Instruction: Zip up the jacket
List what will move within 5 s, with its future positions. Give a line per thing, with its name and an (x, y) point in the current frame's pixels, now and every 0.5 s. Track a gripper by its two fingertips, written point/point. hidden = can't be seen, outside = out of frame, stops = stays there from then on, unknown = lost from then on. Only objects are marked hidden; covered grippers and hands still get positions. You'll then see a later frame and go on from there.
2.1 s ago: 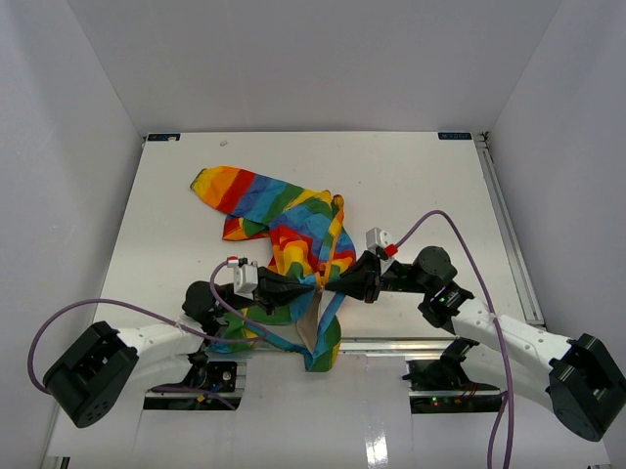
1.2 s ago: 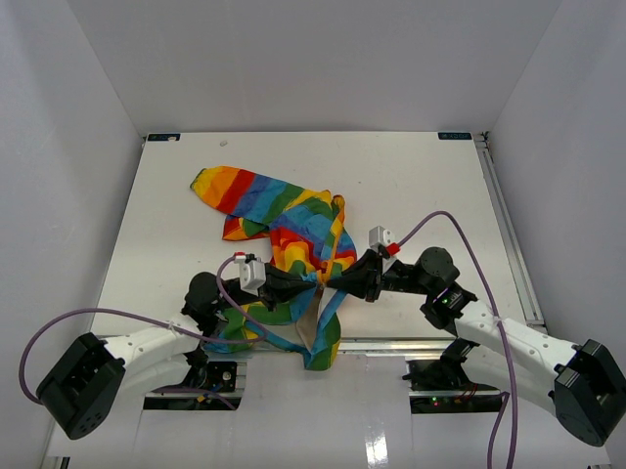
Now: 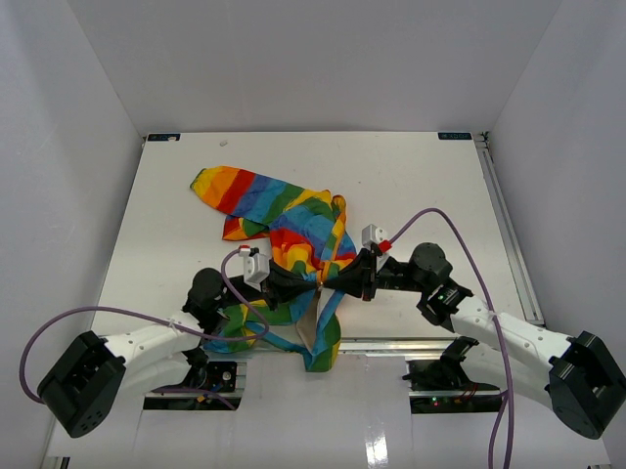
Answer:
robot's left gripper: (317, 283)/(317, 283) (318, 277)/(318, 277) (319, 284)/(319, 284) (320, 284)/(320, 284) (324, 279)/(324, 279) (326, 274)/(326, 274) (324, 271)/(324, 272) (316, 272)/(320, 281) (299, 260)/(309, 276) (304, 262)/(314, 274) (309, 261)/(317, 271)
robot's right gripper: (323, 282)/(323, 282) (323, 279)/(323, 279) (325, 276)/(325, 276) (326, 275)/(326, 275) (329, 269)/(329, 269) stops

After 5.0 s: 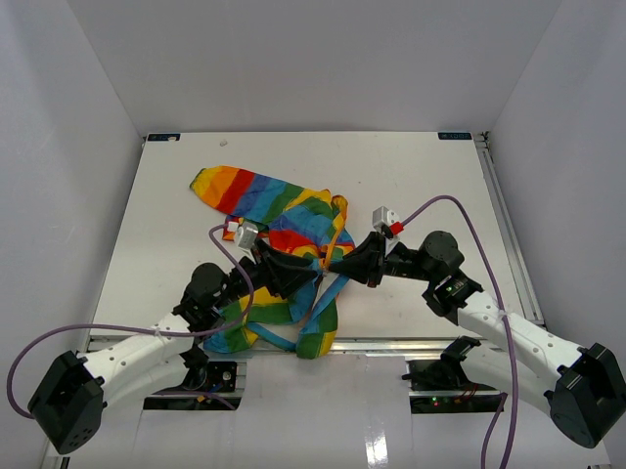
robot's left gripper: (309, 260)/(317, 271) (313, 261)/(319, 271) (319, 269)/(319, 269) (320, 268)/(320, 268) (318, 273)/(318, 273) stops
robot's right gripper: (328, 266)/(328, 266) (327, 266)/(327, 266) (327, 266)/(327, 266) (324, 263)/(324, 263) (321, 264)/(321, 264) (322, 261)/(327, 252) (336, 248)/(349, 237) (324, 266)/(332, 259) (319, 282)/(328, 277) (320, 279)/(330, 274) (322, 278)/(326, 276)

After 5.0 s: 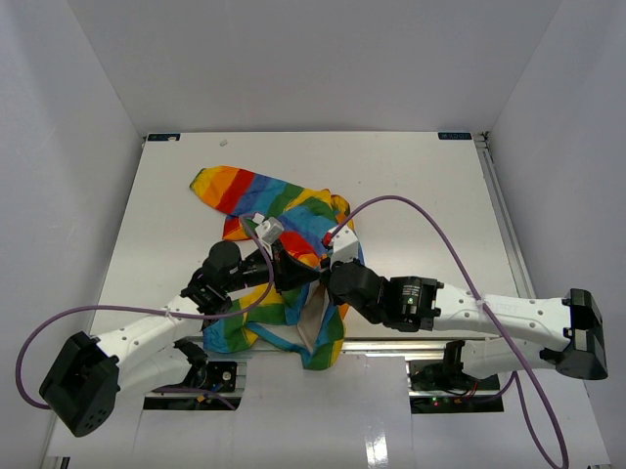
robot's left gripper: (319, 274)/(319, 274) (319, 273)/(319, 273) (319, 272)/(319, 272) (320, 270)/(320, 270) (320, 282)/(320, 282) (317, 290)/(317, 290) stops
robot's right gripper: (322, 278)/(326, 276) (326, 274)/(327, 273) (326, 270)/(327, 269) (325, 265)/(326, 264) (319, 250)/(319, 250) (333, 229)/(344, 222) (307, 270)/(313, 259) (307, 280)/(310, 269) (308, 283)/(310, 277) (309, 281)/(309, 281) (314, 273)/(314, 273)

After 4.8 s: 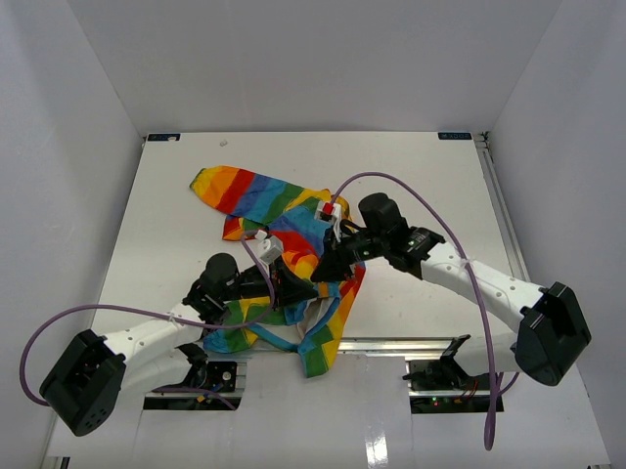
robot's left gripper: (317, 292)/(317, 292) (317, 287)/(317, 287) (318, 292)/(318, 292) (318, 294)/(318, 294) (318, 294)/(318, 294) (318, 294)/(318, 294) (317, 290)/(317, 290) (316, 283)/(316, 283) (310, 279)/(310, 279) (313, 296)/(313, 296) (313, 295)/(313, 295)
robot's right gripper: (310, 278)/(310, 278) (324, 262)/(324, 262) (323, 265)/(327, 259) (313, 278)/(317, 264) (309, 279)/(315, 264) (310, 282)/(317, 269) (316, 271)/(316, 271) (314, 260)/(314, 260) (306, 254)/(306, 254) (327, 231)/(327, 231) (328, 236)/(328, 236)

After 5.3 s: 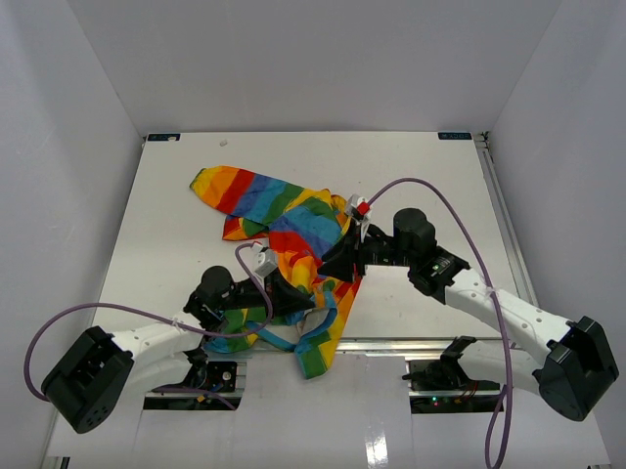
robot's right gripper: (317, 269)/(321, 258) (323, 292)/(326, 283) (318, 302)/(320, 287) (318, 306)/(317, 290) (316, 300)/(316, 293) (317, 298)/(317, 294) (318, 284)/(321, 275) (312, 283)/(313, 271) (310, 303)/(309, 293) (308, 304)/(307, 295) (308, 308)/(308, 302)

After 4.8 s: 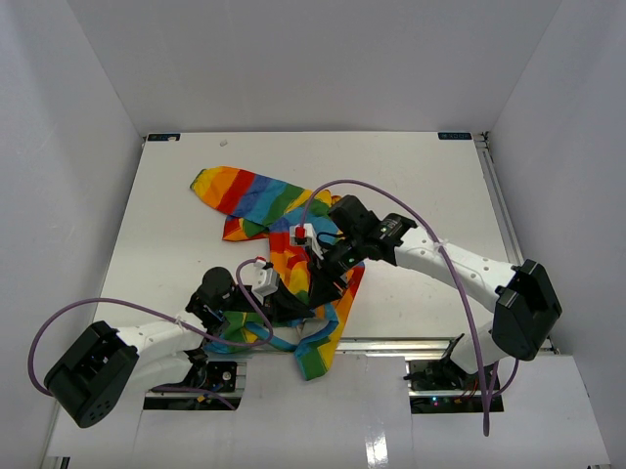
robot's left gripper: (314, 314)/(314, 314) (314, 314)/(314, 314) (314, 314)/(314, 314) (314, 308)/(314, 308) (313, 300)/(313, 300) (311, 297)/(311, 297) (303, 284)/(303, 284) (302, 293)/(302, 293) (282, 267)/(300, 278) (303, 272)/(324, 280) (323, 271)/(344, 281)
robot's right gripper: (308, 307)/(308, 298) (309, 307)/(308, 303) (308, 305)/(308, 305) (308, 290)/(308, 290) (314, 268)/(314, 268) (323, 238)/(323, 238) (331, 203)/(331, 203) (352, 178)/(352, 178) (332, 235)/(334, 235) (343, 253)/(352, 251) (362, 252)/(372, 252)

